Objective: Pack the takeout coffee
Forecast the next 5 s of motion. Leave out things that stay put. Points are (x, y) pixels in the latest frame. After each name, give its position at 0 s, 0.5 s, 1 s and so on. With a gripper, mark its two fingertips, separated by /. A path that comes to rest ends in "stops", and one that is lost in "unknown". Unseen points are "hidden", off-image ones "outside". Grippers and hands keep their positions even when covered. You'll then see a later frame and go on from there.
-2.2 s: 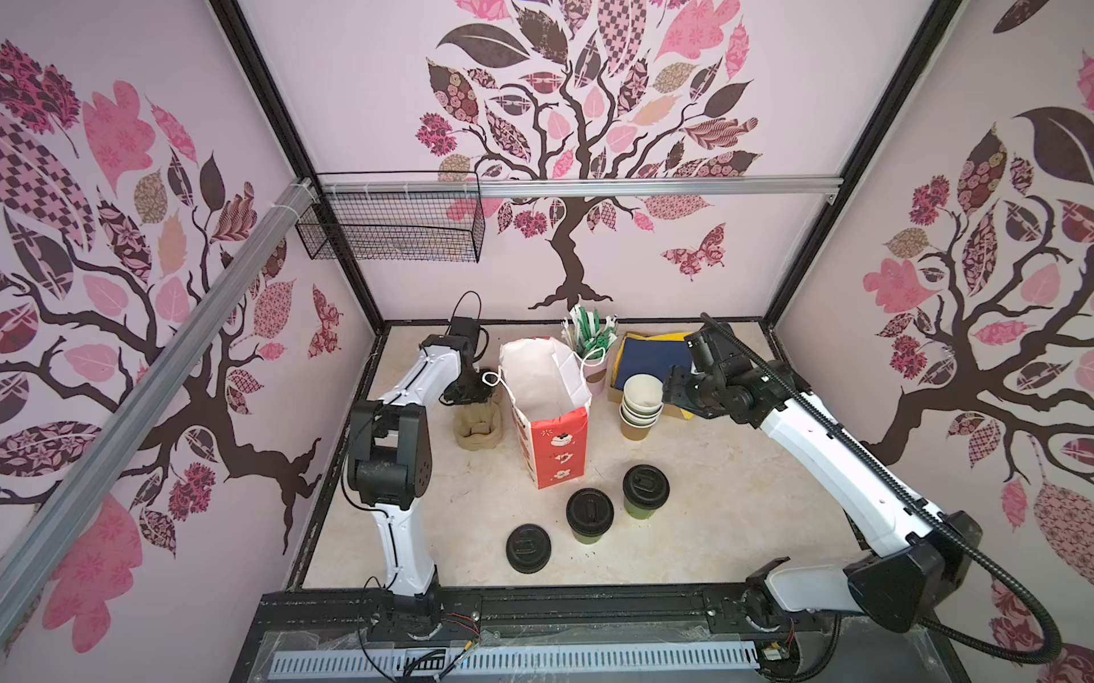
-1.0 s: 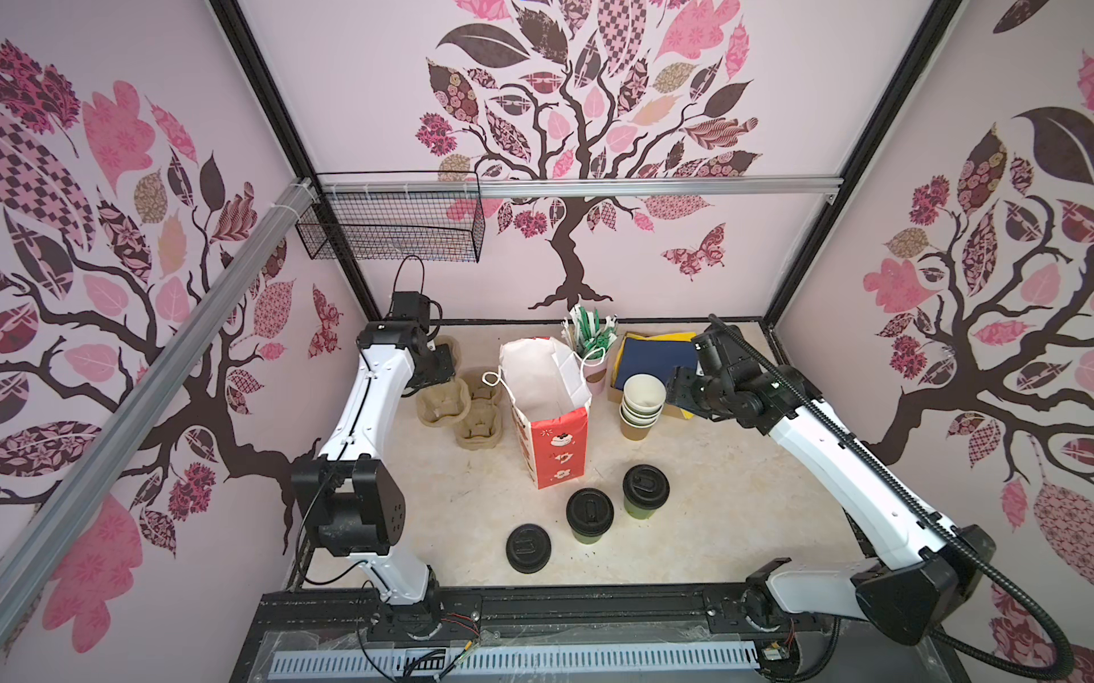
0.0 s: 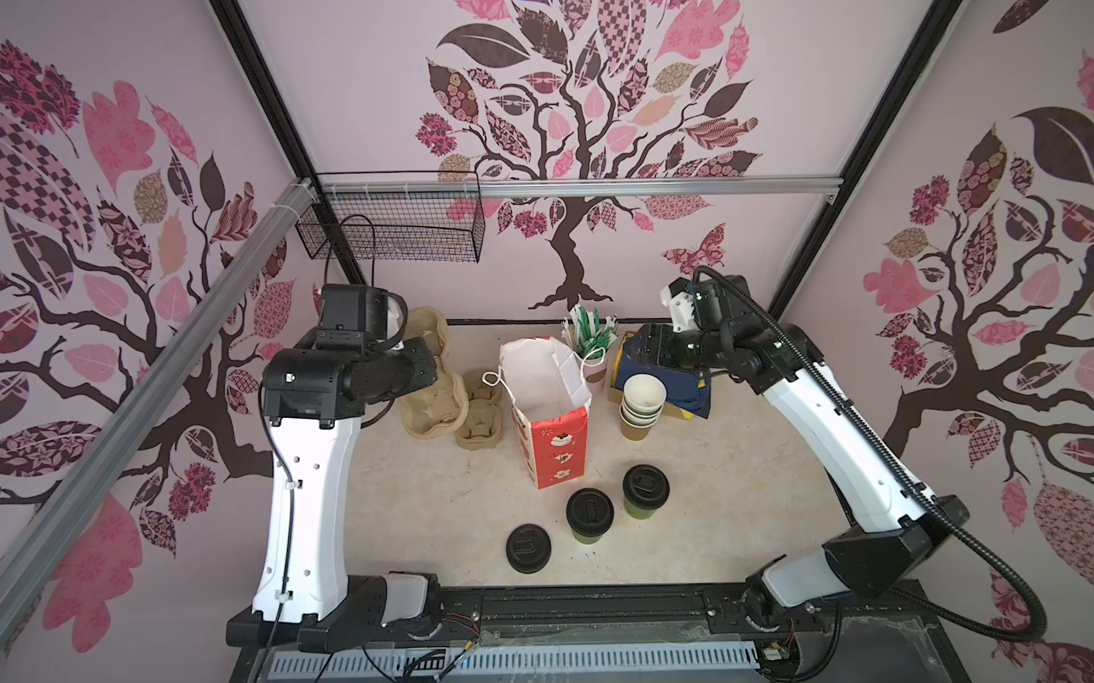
brown pulp cup carrier: (429, 374) (484, 357) (522, 350) (540, 352) (540, 361) (536, 373) stops
robot's left gripper: (416, 370)/(430, 365) (471, 347)/(484, 344) (523, 340)/(536, 337) (531, 344)/(543, 341) (529, 354)/(541, 352) (525, 366)/(537, 364) (521, 364)/(533, 360) (525, 357)/(536, 353) (520, 358)/(532, 355) (525, 353)/(537, 350) (522, 362)/(533, 360)
robot's right gripper: (624, 347)/(651, 353) (579, 357)/(607, 358) (578, 361)/(600, 364) (581, 368)/(610, 370) (574, 373)/(586, 375) (574, 380)/(575, 380) (570, 377)/(571, 377) stops

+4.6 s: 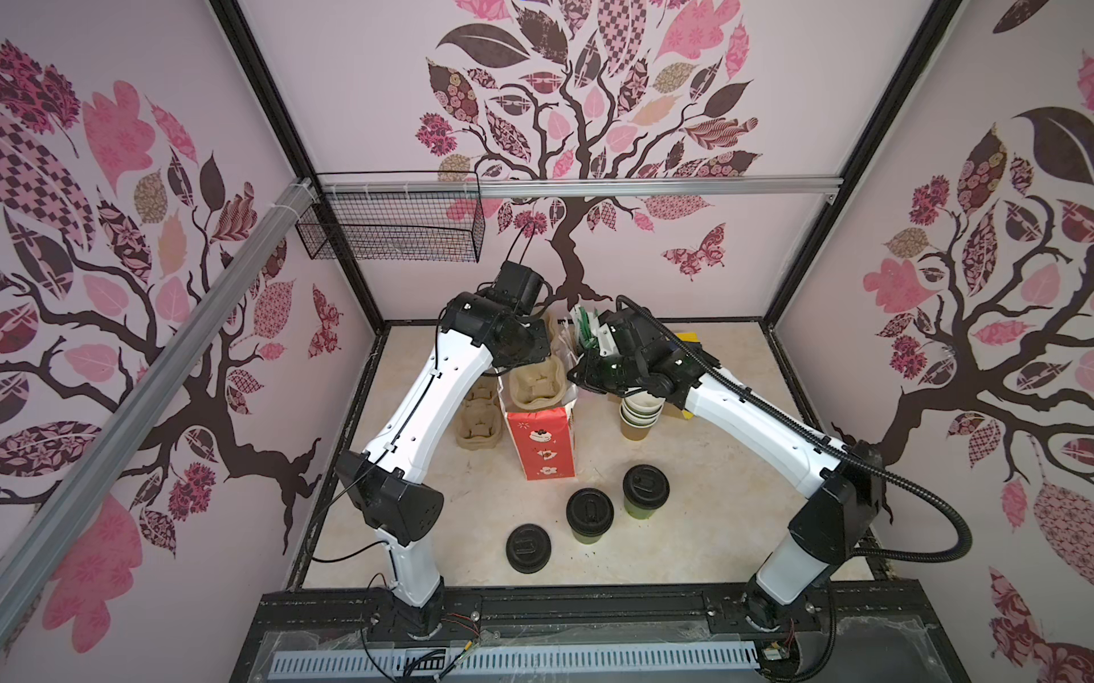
brown pulp cup carrier: (538, 364) (533, 371) (532, 379) (535, 384) (536, 387) (537, 396) (537, 409) hidden hidden hidden hidden
robot's left gripper: (525, 353)/(537, 350) (521, 364)/(533, 362) (522, 374)/(534, 373) (526, 383)/(538, 381) (527, 388)/(539, 387) (529, 403)/(540, 402) (531, 408)/(542, 407) (533, 419)/(543, 418) (528, 420)/(551, 416) (526, 405)/(553, 401) (527, 393)/(555, 389)

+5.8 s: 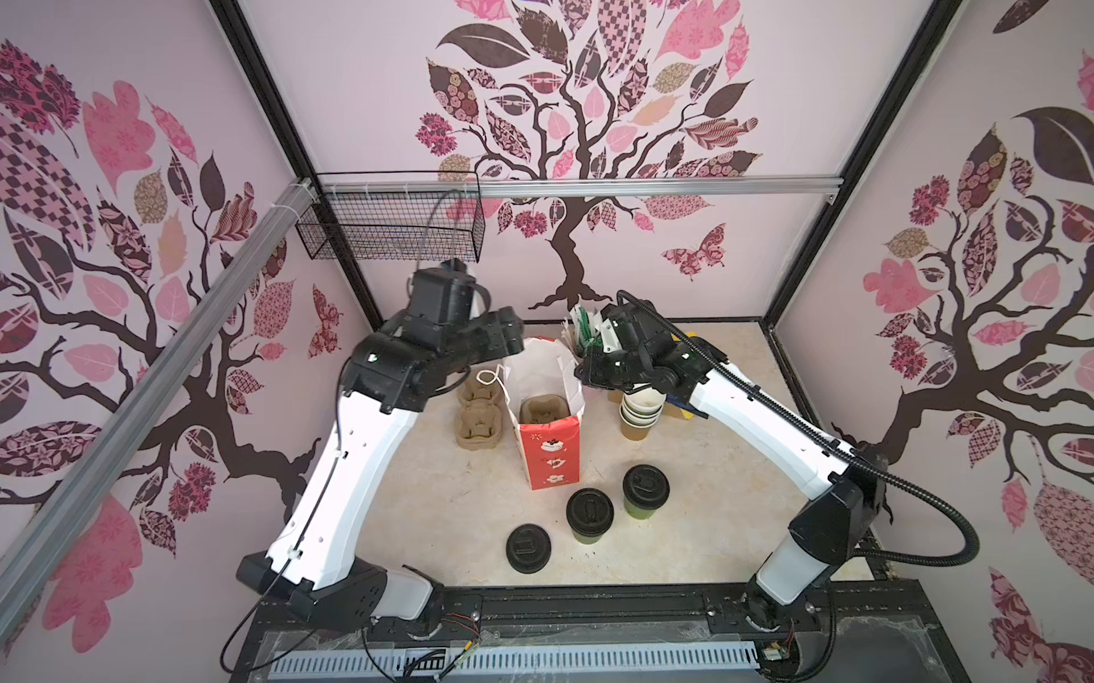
red and white paper bag: (544, 413) (556, 410) (566, 410) stops
green coffee cup with black lid: (644, 492) (644, 492) (644, 492) (644, 492) (644, 492) (644, 492) (644, 491) (644, 490) (644, 488) (649, 487) (654, 472)
robot's left gripper: (478, 335)/(520, 324) (466, 390)/(510, 373) (495, 391)/(528, 375) stops
robot's right gripper: (574, 372)/(577, 372) (578, 369)/(581, 369) (579, 363)/(608, 366) (640, 406)/(677, 405) (640, 482)/(679, 476) (631, 491)/(672, 481) (634, 489)/(668, 481) (632, 488)/(668, 479) (630, 483)/(666, 475) (632, 483)/(665, 477) (650, 470)/(684, 464)

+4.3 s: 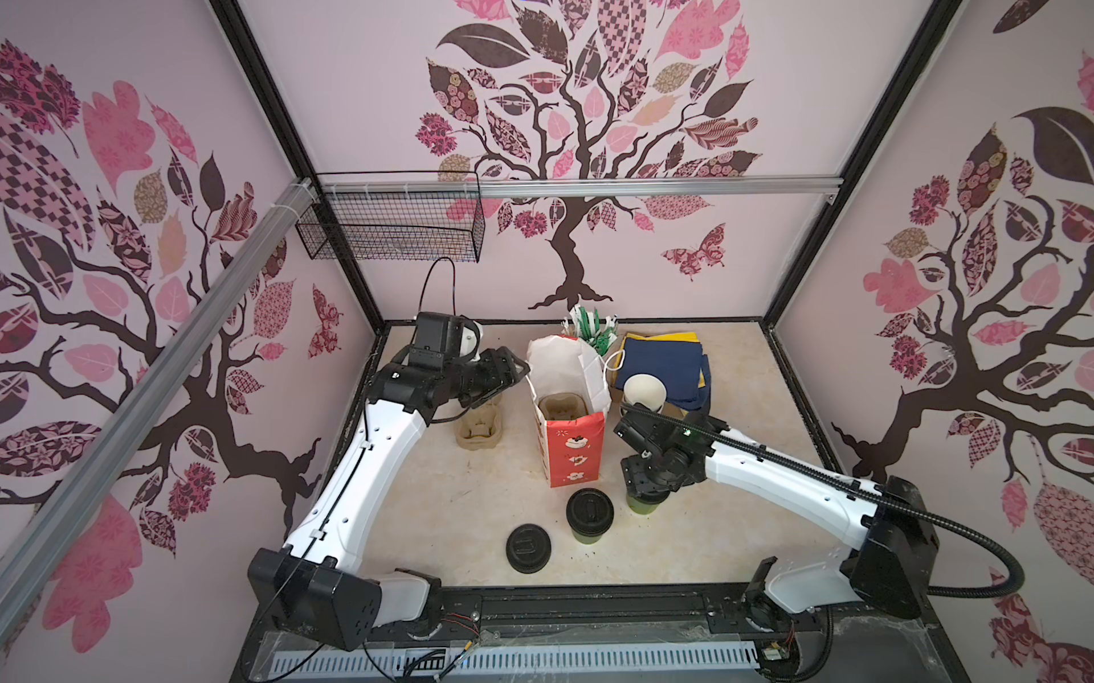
green coffee cup with black lid: (644, 487) (656, 487) (651, 449) (645, 412) (634, 383) (598, 388) (573, 397) (569, 410) hidden hidden hidden
robot's left gripper: (502, 384)/(527, 368) (500, 386)/(529, 368) (506, 385)/(527, 371) (520, 378)/(530, 371) (530, 382)/(531, 381) (535, 389)/(536, 389) (529, 397)/(530, 397) stops
robot's right gripper: (630, 483)/(665, 476) (641, 483)/(674, 477) (665, 449)/(702, 444) (676, 412)/(713, 408) (628, 374)/(662, 368) (577, 372)/(610, 366) (560, 393)/(591, 383) (558, 410)/(587, 397) (556, 419)/(585, 406) stops

